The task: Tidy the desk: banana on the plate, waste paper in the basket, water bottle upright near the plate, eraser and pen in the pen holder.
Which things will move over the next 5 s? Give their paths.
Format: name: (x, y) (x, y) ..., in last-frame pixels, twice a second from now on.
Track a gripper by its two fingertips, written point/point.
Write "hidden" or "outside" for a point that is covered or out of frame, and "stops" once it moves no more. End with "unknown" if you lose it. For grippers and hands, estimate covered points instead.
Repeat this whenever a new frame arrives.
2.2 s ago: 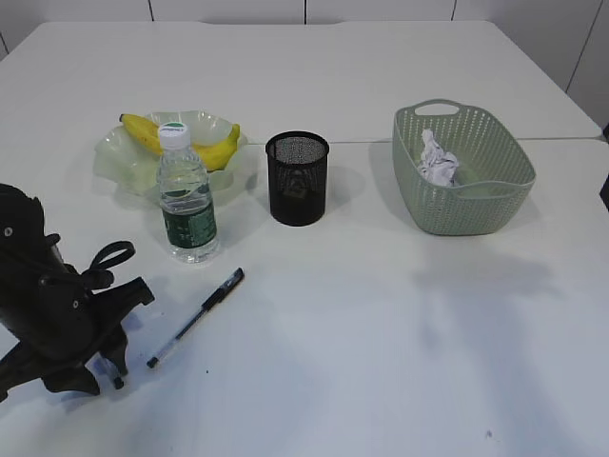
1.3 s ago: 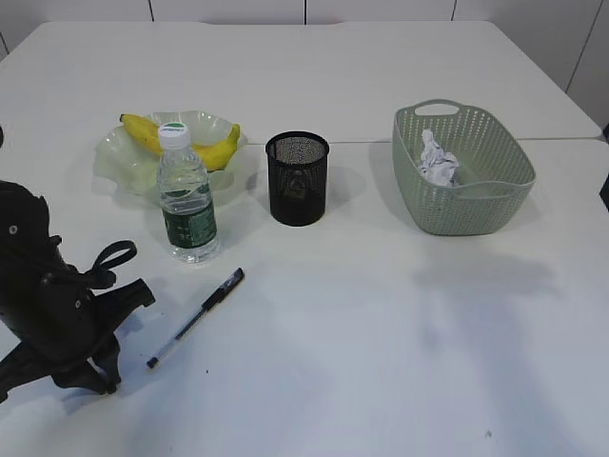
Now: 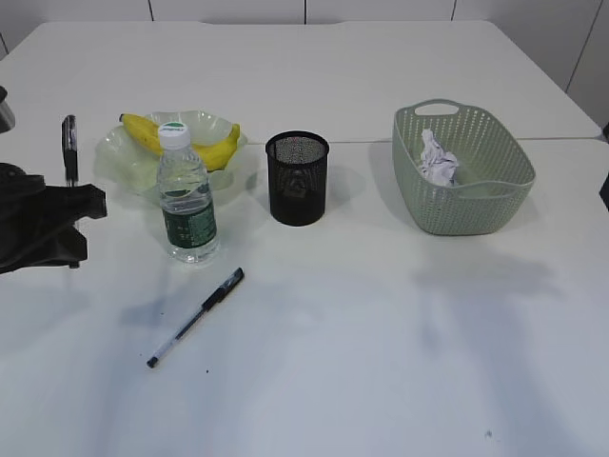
clear pen with black grip: (71, 191) (74, 130) (190, 78) (242, 74) (277, 86) (283, 75) (288, 66) (297, 74) stops
robot's left gripper: (79, 252)/(82, 251) (76, 202)/(79, 201) (192, 160)/(195, 160) (239, 171)/(242, 171) (273, 176)/(276, 177) (285, 159)/(288, 160) (287, 157)/(290, 158) (295, 166)/(298, 166) (295, 166)/(298, 166) (295, 166)/(298, 166) (275, 163)/(321, 170)
robot's right gripper: outside outside (594, 192)/outside (460, 96)/(485, 103) (352, 21)/(371, 25) outside outside outside outside stops

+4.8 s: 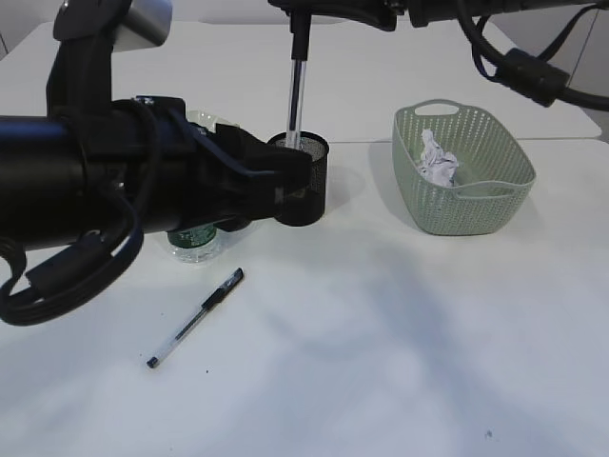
clear pen with black grip: (298, 74) (299, 72) (303, 68) (311, 61) (320, 54) (318, 51) (304, 75) (302, 96) (303, 113) (303, 130) (300, 141)
robot's left gripper: (288, 165)/(306, 168) (267, 161)/(329, 172) (217, 146)/(268, 152) (78, 102)/(128, 94) outside outside outside outside outside outside outside
robot's right gripper: outside outside outside outside outside outside (289, 27)/(293, 27) (284, 46)/(288, 45) (286, 65)/(290, 64) (294, 87)/(298, 86) (292, 91)/(297, 90)

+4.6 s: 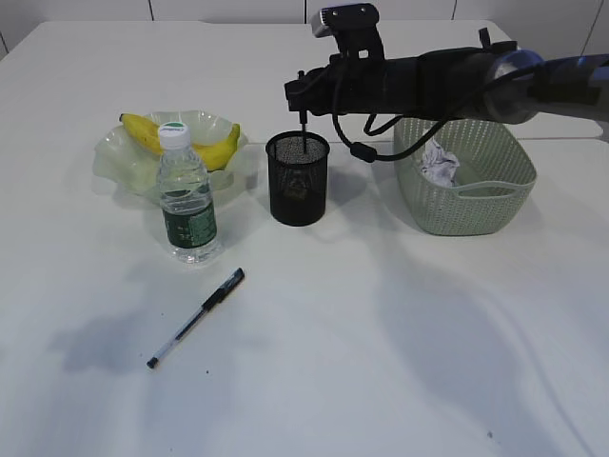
clear pen with black grip: (304, 134) (299, 143) (295, 152) (292, 157) stops
robot's left gripper: outside outside outside outside outside outside outside (47, 279)/(87, 292) (109, 298)/(143, 316) (140, 316)/(171, 335) (146, 331)/(176, 350)
robot's right gripper: (293, 90)/(297, 89) (290, 92)/(297, 89) (286, 91)/(298, 88) (290, 53)/(304, 51) (356, 66)/(374, 66) (458, 109)/(480, 103) (532, 205)/(570, 193) (543, 216)/(585, 204) (542, 214)/(584, 202) (547, 209)/(588, 196) (552, 207)/(593, 193)

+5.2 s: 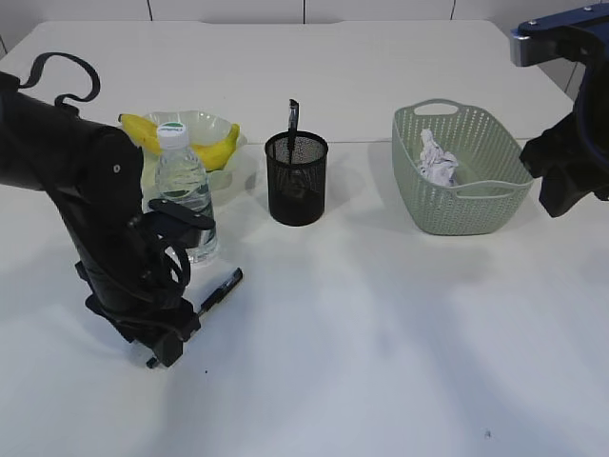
clear pen with black grip: (196, 318) (196, 318) (196, 318) (193, 315) (195, 317) (199, 246) (195, 164) (190, 125) (197, 170) (253, 171) (254, 161)
robot's left gripper: (146, 337)/(176, 356) (148, 340)/(177, 358) (150, 345)/(175, 360) (158, 356)/(160, 358) (158, 358)/(160, 359) (166, 298)/(168, 299) (159, 222)/(162, 223) (160, 195)/(163, 195) (183, 245)/(186, 246) (236, 248)/(239, 249) (238, 236)/(241, 237)
robot's right gripper: (554, 207)/(595, 192) (554, 206)/(595, 192) (555, 206)/(596, 191) (555, 206)/(596, 191) (555, 206)/(596, 191) (555, 206)/(597, 191) (549, 208)/(591, 194) (536, 209)/(578, 198) (446, 177)/(483, 175) (347, 140)/(381, 140) (269, 56)/(302, 74)

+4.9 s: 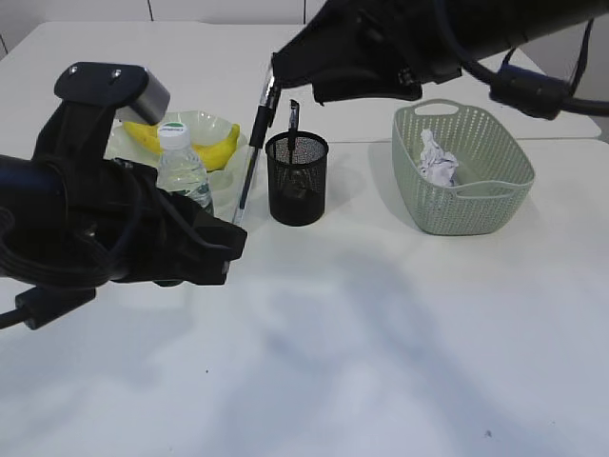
clear pen with black grip: (252, 163) (260, 155) (268, 149) (270, 138) (264, 135) (262, 136) (249, 127) (248, 112) (263, 99) (338, 82) (335, 70)
robot's left gripper: (238, 239)/(241, 240) (246, 237)/(249, 237) (258, 229)/(260, 230) (259, 217)/(261, 218) (258, 216)/(263, 218) (234, 208)/(291, 221) (161, 191)/(212, 191) (84, 209)/(132, 207) (17, 186)/(66, 182) outside outside
robot's right gripper: (280, 76)/(313, 90) (253, 35)/(286, 60) (253, 41)/(286, 65) (266, 51)/(276, 58) (271, 54)/(276, 57) (265, 55)/(271, 59) (266, 53)/(272, 56) (277, 45)/(283, 48) (289, 37)/(295, 40) (364, 28)/(369, 31) (355, 23)/(359, 25)

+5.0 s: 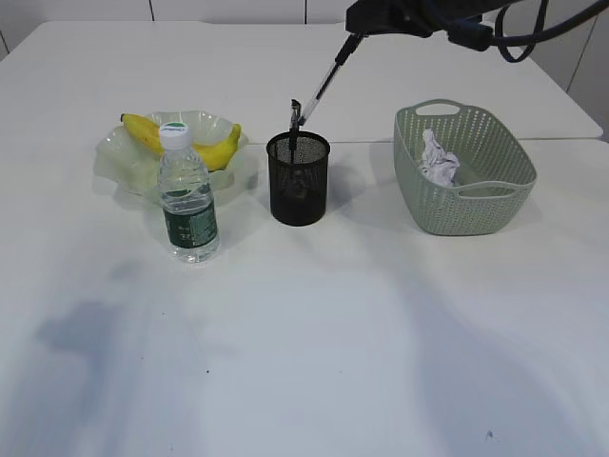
clear pen with black grip: (335, 70) (328, 107) (321, 127) (314, 144) (309, 155) (310, 159) stops
robot's right gripper: (355, 23)/(359, 25) (342, 63)/(347, 63) (332, 80)/(336, 80) (328, 104)/(332, 104) (309, 117)/(313, 117) (301, 122)/(319, 120) (297, 124)/(324, 121) (299, 122)/(335, 116) (319, 104)/(358, 96) (374, 104)/(418, 96) (465, 108)/(516, 99)

